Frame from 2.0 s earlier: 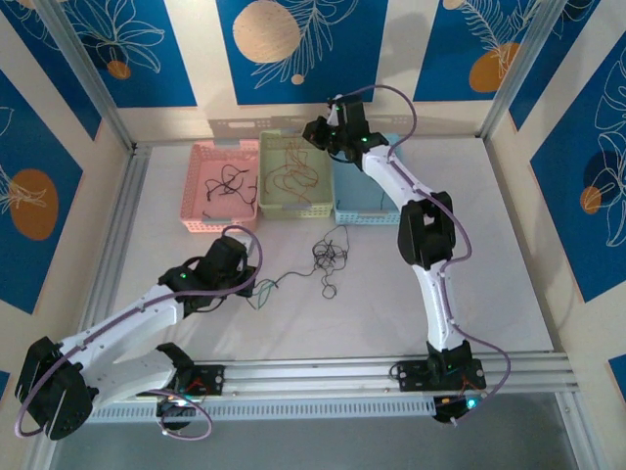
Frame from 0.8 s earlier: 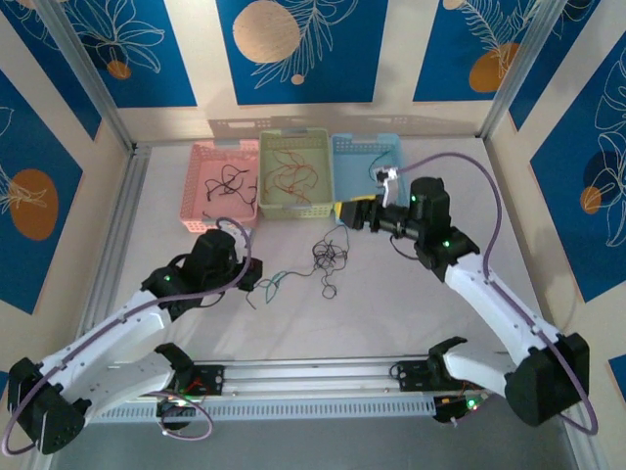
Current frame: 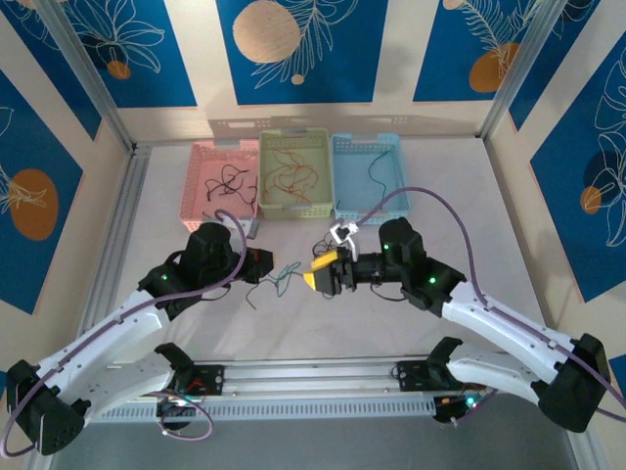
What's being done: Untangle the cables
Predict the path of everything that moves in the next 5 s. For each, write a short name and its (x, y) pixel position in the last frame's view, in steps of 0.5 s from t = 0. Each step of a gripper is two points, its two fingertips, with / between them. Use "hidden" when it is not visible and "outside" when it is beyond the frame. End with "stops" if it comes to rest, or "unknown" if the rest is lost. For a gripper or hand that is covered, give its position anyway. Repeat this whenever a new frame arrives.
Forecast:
green cable: (282, 277) (278, 279) (278, 280) (283, 276) (309, 258) (348, 208) (355, 191) (354, 185) (353, 186) stops
robot's left gripper: (274, 256)/(275, 256) (274, 256)/(275, 256) (275, 256)/(276, 256) (269, 255)/(270, 255) (260, 256)/(262, 256) (231, 257)/(261, 258) (226, 261)/(257, 263) (229, 263)/(260, 266) (235, 269)/(265, 272) (242, 283)/(271, 284) (256, 288)/(276, 288)
robot's right gripper: (305, 276)/(312, 265) (288, 268)/(297, 260) (278, 271)/(284, 266) (292, 261)/(292, 261) (346, 238)/(346, 237) (375, 190)/(376, 190) (396, 164)/(396, 164) (380, 167)/(386, 171) (393, 175)/(406, 184) (346, 232)/(360, 235) (320, 265)/(335, 267)

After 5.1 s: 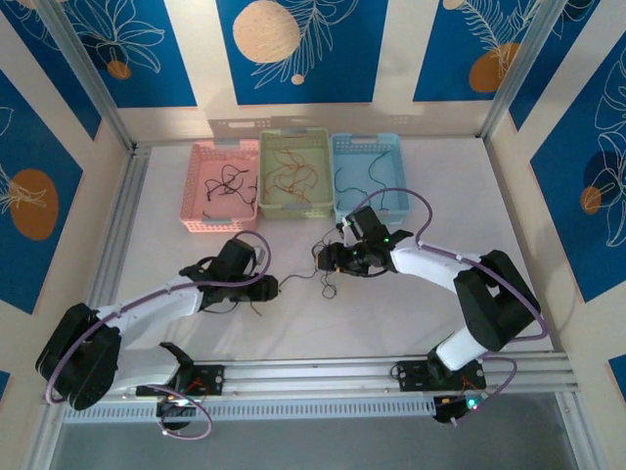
thick black cable: (302, 271) (302, 272) (290, 264) (288, 267) (287, 269) (286, 271) (285, 273) (284, 276) (282, 253) (284, 248) (286, 247)
thin black cable: (330, 252) (329, 252) (308, 240) (311, 245) (313, 250) (315, 256) (317, 260) (319, 266) (313, 233) (317, 225) (318, 223)
thin black cable: (330, 269) (330, 269) (317, 252) (317, 257) (318, 262) (318, 268) (319, 275) (319, 281) (314, 247) (317, 242) (319, 242)
robot's left gripper: (260, 289)/(275, 289) (264, 293)/(278, 293) (271, 289)/(271, 289) (271, 279)/(271, 279) (262, 290)/(262, 290) (259, 294)/(260, 294) (256, 297)/(257, 297) (250, 302)/(251, 302) (255, 283)/(255, 283) (261, 275)/(261, 275) (262, 278)/(263, 278)
robot's right gripper: (320, 265)/(335, 267) (321, 260)/(336, 263) (323, 257)/(336, 260) (323, 249)/(338, 249) (318, 269)/(338, 256) (312, 267)/(328, 250) (330, 241)/(333, 239) (344, 233)/(344, 232) (329, 255)/(339, 246) (308, 258)/(320, 243) (299, 243)/(311, 229)

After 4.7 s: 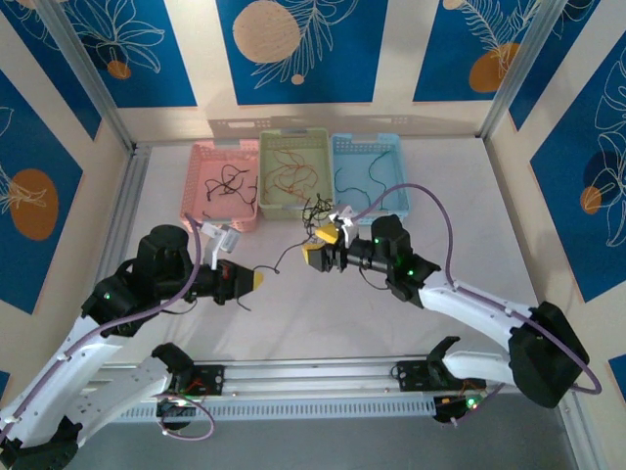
thick black cable: (286, 246) (286, 248) (284, 248) (280, 266) (248, 261) (210, 243) (234, 248) (280, 261) (291, 267) stops
thin black cable: (319, 221) (318, 224) (323, 221) (342, 240) (331, 247) (315, 231) (326, 233) (340, 248) (342, 269) (341, 275) (341, 275)
thin black cable: (319, 240) (319, 243) (322, 245) (360, 249) (383, 254) (387, 251) (383, 252) (376, 258) (376, 265) stops
robot's left gripper: (261, 276)/(262, 276) (263, 278)/(264, 279) (256, 276)/(257, 276) (234, 291)/(235, 291) (195, 281)/(196, 281) (150, 273)/(152, 273) (182, 271)/(183, 272) (244, 286)/(245, 286) stops
robot's right gripper: (303, 247)/(316, 232) (301, 237)/(312, 225) (317, 224)/(317, 224) (359, 230)/(360, 230) (394, 238)/(394, 239) (408, 241)/(408, 241) (406, 242)/(407, 242) (376, 238)/(377, 238) (365, 245)/(380, 243) (354, 249)/(368, 243) (363, 245)/(384, 241)

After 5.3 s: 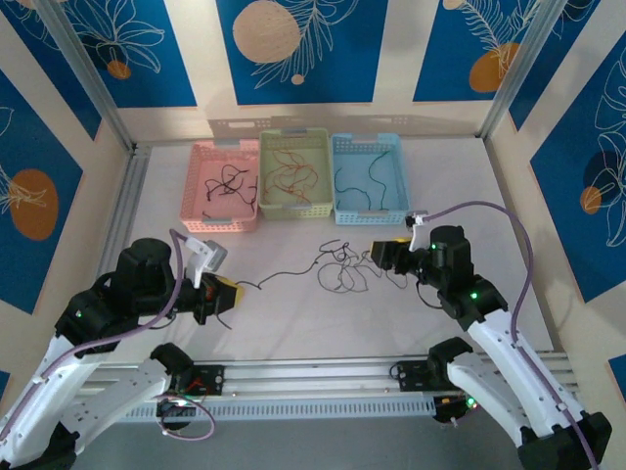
thick black cable: (290, 269) (289, 269) (288, 269) (288, 269) (281, 269) (253, 254) (248, 234) (248, 200) (221, 184) (221, 188) (222, 192)
thin black cable: (378, 267) (376, 268) (374, 268) (374, 268) (381, 262) (396, 260) stops
robot's left gripper: (244, 290)/(244, 290) (243, 289)/(243, 290) (242, 288)/(243, 289) (243, 288)/(244, 289) (236, 291)/(236, 292) (212, 286)/(212, 287) (198, 272)/(199, 273) (220, 229)/(221, 229) (210, 197)/(211, 197) (212, 197)/(223, 194) (197, 199)/(218, 194)
robot's right gripper: (373, 243)/(392, 241) (346, 260)/(359, 251) (343, 261)/(353, 254) (339, 260)/(346, 255) (360, 242)/(360, 242) (412, 243)/(412, 243) (411, 250)/(411, 250) stops

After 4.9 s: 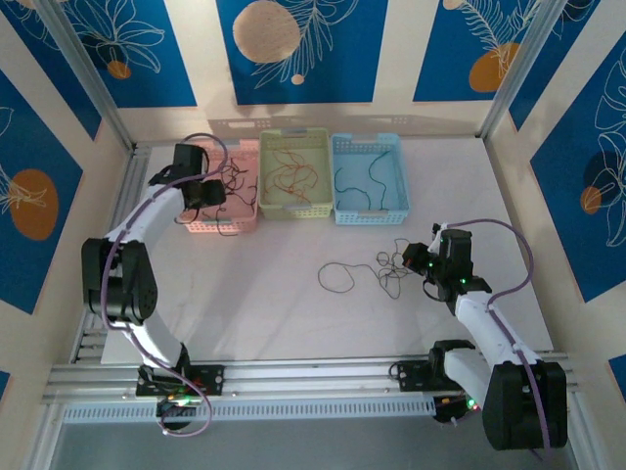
thick black cable: (221, 192) (224, 192) (230, 188) (236, 185) (239, 182) (232, 179) (225, 177) stops
thin black cable: (396, 262) (396, 262) (396, 262) (396, 262) (396, 262) (396, 262) (395, 262) (390, 258) (383, 252) (380, 249) (391, 255)
robot's left gripper: (197, 199)/(218, 195) (212, 201)/(231, 197) (223, 206)/(225, 206) (219, 198)/(221, 198) (209, 190)/(211, 190) (198, 188)/(200, 188) (197, 190)/(198, 190) (186, 187)/(202, 185) (210, 179)/(229, 177) (302, 266)/(317, 272) (330, 262)/(347, 270)
robot's right gripper: (407, 250)/(407, 250) (407, 250)/(407, 250) (407, 250)/(407, 250) (407, 250)/(407, 250) (407, 250)/(407, 250) (406, 250)/(406, 251) (405, 252)/(405, 252) (405, 252)/(405, 252) (390, 238)/(390, 238) (395, 224)/(395, 224) (418, 234)/(418, 234)

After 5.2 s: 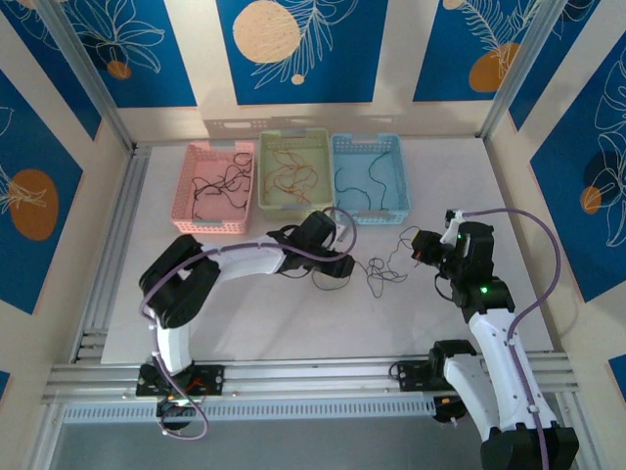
thin black cable: (347, 275) (343, 276) (274, 221) (247, 219) (224, 227) (242, 274) (257, 294) (258, 295) (258, 296) (256, 273) (253, 244)
thin black cable: (396, 258) (396, 258) (392, 258) (392, 257) (390, 258) (376, 268) (369, 275) stops
robot's left gripper: (333, 260)/(350, 267) (344, 265)/(345, 265) (196, 155)/(197, 155) (144, 140)/(145, 139) (91, 148)/(92, 148) (171, 227)/(176, 226) (169, 232)/(196, 229) (207, 253)/(233, 252) (204, 275)/(230, 268) (232, 299)/(240, 295) (240, 228)/(241, 228)
robot's right gripper: (417, 235)/(417, 235) (417, 235)/(417, 236) (421, 236)/(421, 236) (431, 247)/(432, 247) (458, 252)/(458, 252) (432, 250)/(444, 264) (394, 243)/(411, 253) (307, 264)/(329, 264) (282, 270)/(293, 268) (285, 270)/(285, 270) (254, 222)/(254, 222)

